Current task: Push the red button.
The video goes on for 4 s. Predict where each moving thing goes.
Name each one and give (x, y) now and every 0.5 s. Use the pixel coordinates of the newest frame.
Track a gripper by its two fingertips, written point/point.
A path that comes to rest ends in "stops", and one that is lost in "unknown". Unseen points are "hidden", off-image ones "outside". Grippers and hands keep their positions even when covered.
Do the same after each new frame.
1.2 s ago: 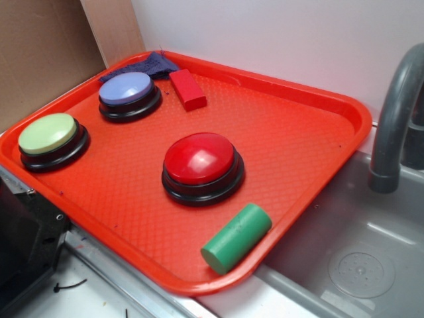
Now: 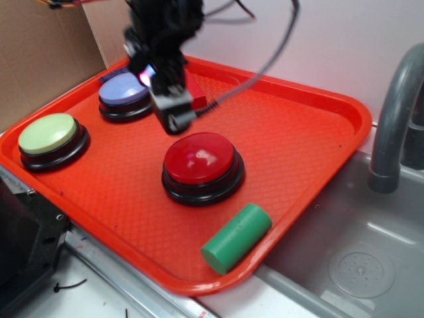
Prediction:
robot's right gripper: (154, 85)/(177, 119) (189, 113)/(210, 152) (197, 139)/(217, 175) (172, 131)/(192, 167) (153, 99)/(178, 129) (133, 75)/(164, 100) (121, 56)/(154, 80) (117, 50)/(151, 72) (119, 50)/(152, 72)

